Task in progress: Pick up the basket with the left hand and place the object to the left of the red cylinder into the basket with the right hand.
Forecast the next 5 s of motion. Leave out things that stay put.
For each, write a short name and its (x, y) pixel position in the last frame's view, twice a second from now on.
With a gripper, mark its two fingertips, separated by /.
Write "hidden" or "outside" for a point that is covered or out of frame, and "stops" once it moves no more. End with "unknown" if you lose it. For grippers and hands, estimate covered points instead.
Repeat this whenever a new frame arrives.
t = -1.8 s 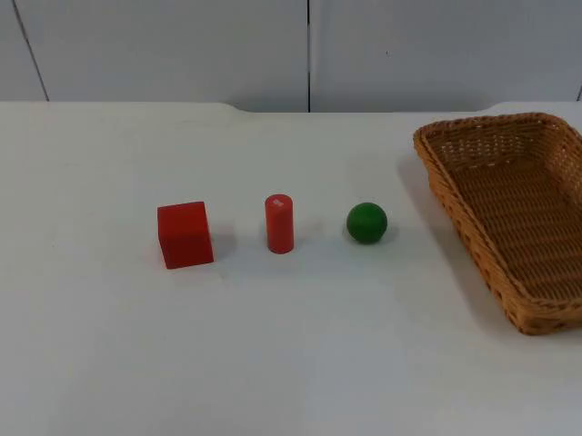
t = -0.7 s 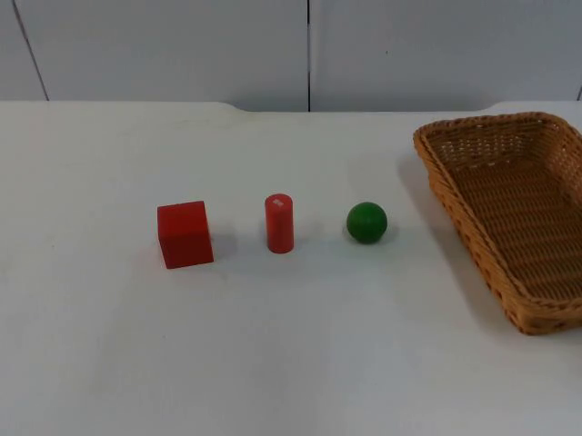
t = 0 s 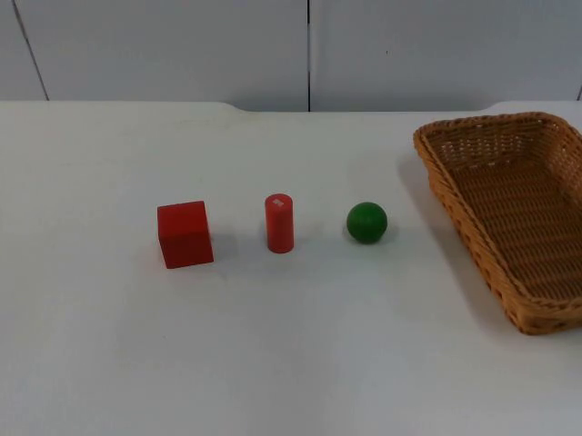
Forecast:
brown wicker basket: (522, 216) (522, 216) (522, 216) (522, 216) (529, 217) (549, 218) (562, 180) (530, 115) (495, 110) (439, 169) (263, 256)
left gripper: outside outside (350, 156)/(442, 155) (384, 189)/(475, 187) (432, 224)/(497, 223) (468, 231)/(494, 232) (463, 169)/(490, 176) (421, 90)/(455, 102) (381, 71)/(418, 87) (324, 121)/(362, 139) (138, 222)/(179, 231)

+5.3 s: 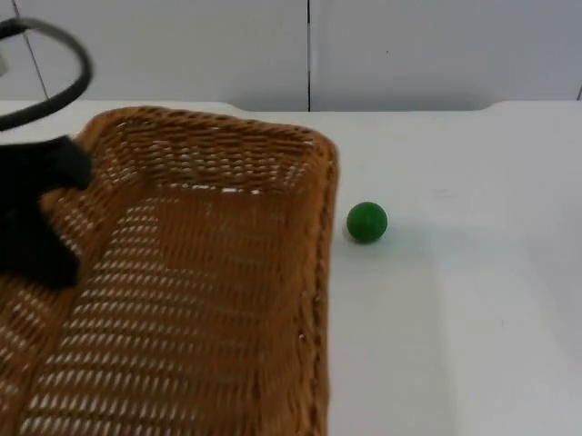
brown wicker basket: (159, 304) (84, 336) (25, 275) (24, 274) (22, 272) (22, 272) (22, 271) (23, 272) (25, 276) (26, 279) (27, 281)
red cube: (185, 234) (185, 234) (185, 234) (185, 234) (185, 234) (183, 229) (182, 213) (161, 139) (121, 108) (76, 133) (44, 218)
right gripper: outside outside outside outside (225, 191)/(240, 143) (193, 238)/(207, 192) (174, 235)/(186, 200) (148, 161)/(165, 127) (101, 130)/(128, 98) (52, 157)/(86, 125) (12, 222)/(53, 181)

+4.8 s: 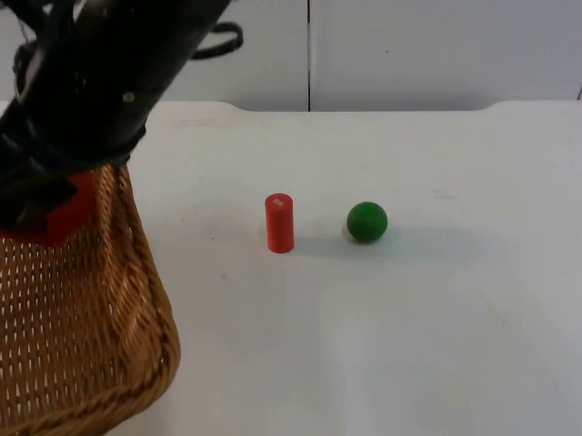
brown wicker basket: (26, 280) (28, 282) (28, 280) (41, 277) (65, 274) (97, 275) (128, 282) stops
red cube: (44, 198) (44, 248) (42, 246) (60, 243) (92, 239) (133, 241) (165, 249) stops
left gripper: outside outside outside outside outside (5, 284)/(22, 283) (6, 284)/(76, 265) (0, 211)/(68, 190) outside outside outside
right gripper: (20, 227)/(56, 192) (0, 214)/(49, 165) (290, 95)/(319, 52) outside outside outside outside outside outside outside outside

